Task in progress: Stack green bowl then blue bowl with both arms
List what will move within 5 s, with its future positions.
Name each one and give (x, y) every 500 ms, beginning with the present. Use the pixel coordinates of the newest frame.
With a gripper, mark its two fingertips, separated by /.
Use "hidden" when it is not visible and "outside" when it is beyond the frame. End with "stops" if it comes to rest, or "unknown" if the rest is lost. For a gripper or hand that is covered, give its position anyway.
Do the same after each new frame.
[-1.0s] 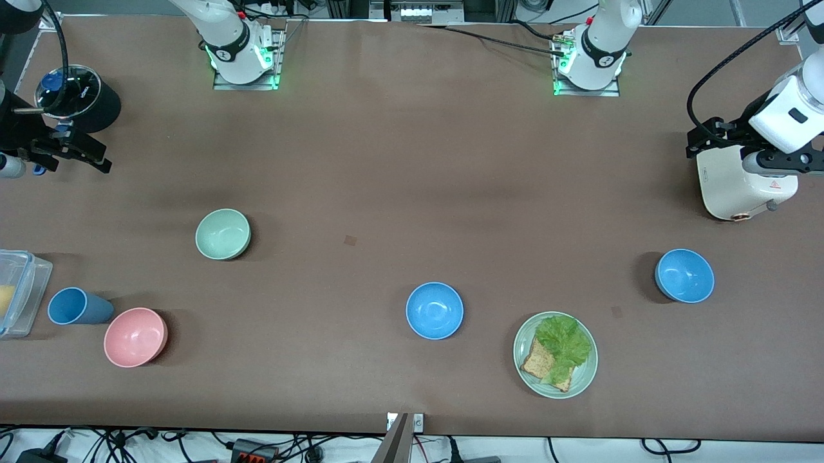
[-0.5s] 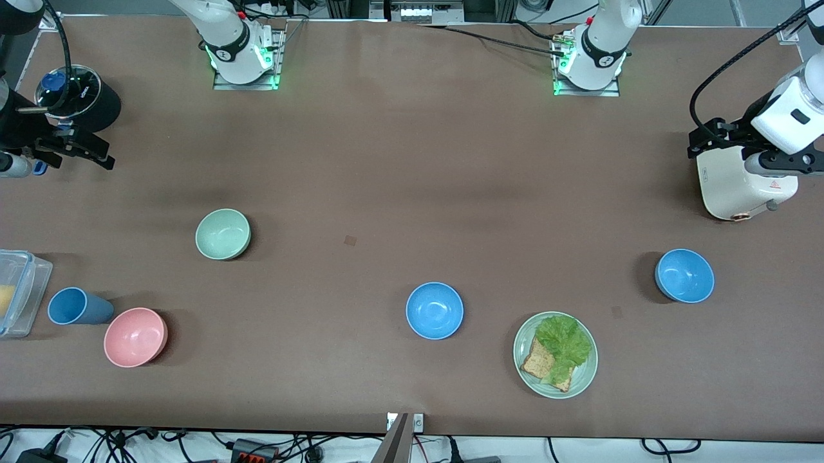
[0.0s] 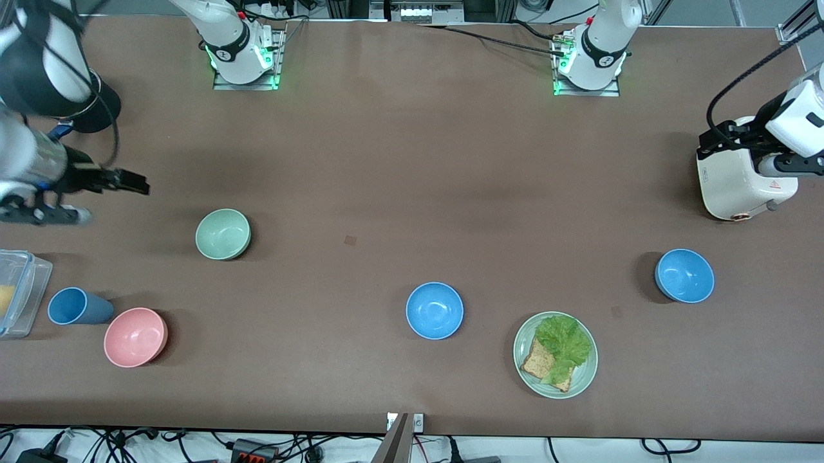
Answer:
green bowl: (223, 234) (223, 234) (223, 234) (223, 234) (250, 224) (300, 206) (353, 189) (418, 178) (407, 185) stops
blue bowl: (684, 275) (684, 275) (684, 275) (684, 275) (684, 275) (684, 275) (683, 275) (679, 274) (667, 260) (632, 234) (563, 205)
robot's left gripper: (700, 156)/(749, 156) (707, 170)/(753, 167) (697, 220)/(737, 216) (701, 249)/(737, 247) (706, 266)/(741, 265) (692, 272)/(727, 271) (693, 274)/(718, 276) (701, 276)/(705, 277) (693, 268)/(694, 269) (660, 239)/(662, 239) (588, 205)/(590, 205)
robot's right gripper: (104, 190)/(147, 191) (144, 214)/(181, 215) (163, 224)/(198, 226) (182, 226)/(210, 229) (196, 226)/(206, 227) (235, 220)/(236, 219) (329, 191)/(331, 191) (394, 179)/(396, 179) (381, 187)/(383, 186) (361, 198)/(388, 197) (264, 220)/(307, 226)

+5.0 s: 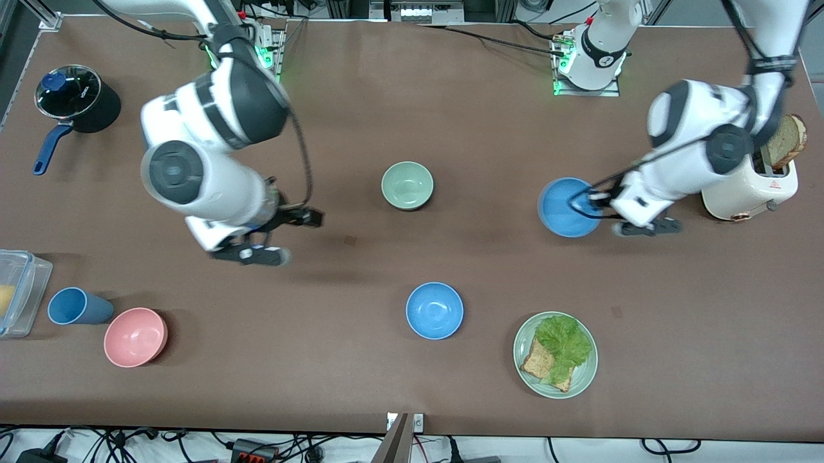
blue bowl: (569, 207) (491, 178) (430, 155) (407, 153) (403, 166) (403, 173) (406, 176) (409, 180) stops
robot's left gripper: (596, 208)/(598, 208) (510, 174)/(512, 173) (448, 150)/(450, 149) (432, 151)/(434, 150) (425, 165)/(427, 165) (430, 174)/(432, 174) (429, 183)/(439, 180) (433, 190)/(451, 184) (463, 204)/(483, 198) (510, 223)/(538, 221) (603, 218)/(646, 224)
robot's right gripper: (272, 217)/(314, 222) (179, 236)/(222, 249) (84, 247)/(130, 255) (36, 223)/(83, 227) (42, 197)/(93, 200) (56, 175)/(105, 177) (56, 173)/(106, 175) stops

